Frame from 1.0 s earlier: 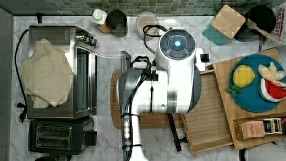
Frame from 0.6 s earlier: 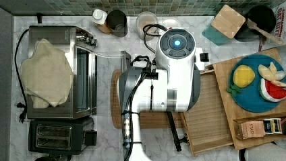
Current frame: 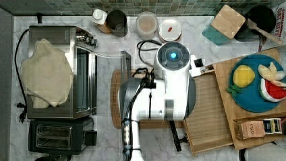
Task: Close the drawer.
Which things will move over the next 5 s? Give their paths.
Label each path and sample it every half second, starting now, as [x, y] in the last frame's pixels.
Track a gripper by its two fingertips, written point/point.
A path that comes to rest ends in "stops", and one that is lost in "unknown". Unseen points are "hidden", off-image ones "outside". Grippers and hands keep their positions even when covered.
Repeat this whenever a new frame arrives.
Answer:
wooden drawer with black handle: [202, 112] [202, 112] [202, 112] [202, 112] [202, 112] [202, 112] [203, 112] [213, 109] [230, 105] [240, 102] [242, 102]
gripper: [169, 86]/[165, 84] [163, 94]/[159, 93] [158, 90]/[154, 90] [158, 101]/[154, 101] [157, 111]/[154, 111] [160, 115]/[157, 116] [167, 117]/[164, 118] [176, 115]/[173, 116] [193, 110]/[190, 111] [208, 106]/[204, 107] [209, 106]/[206, 107]

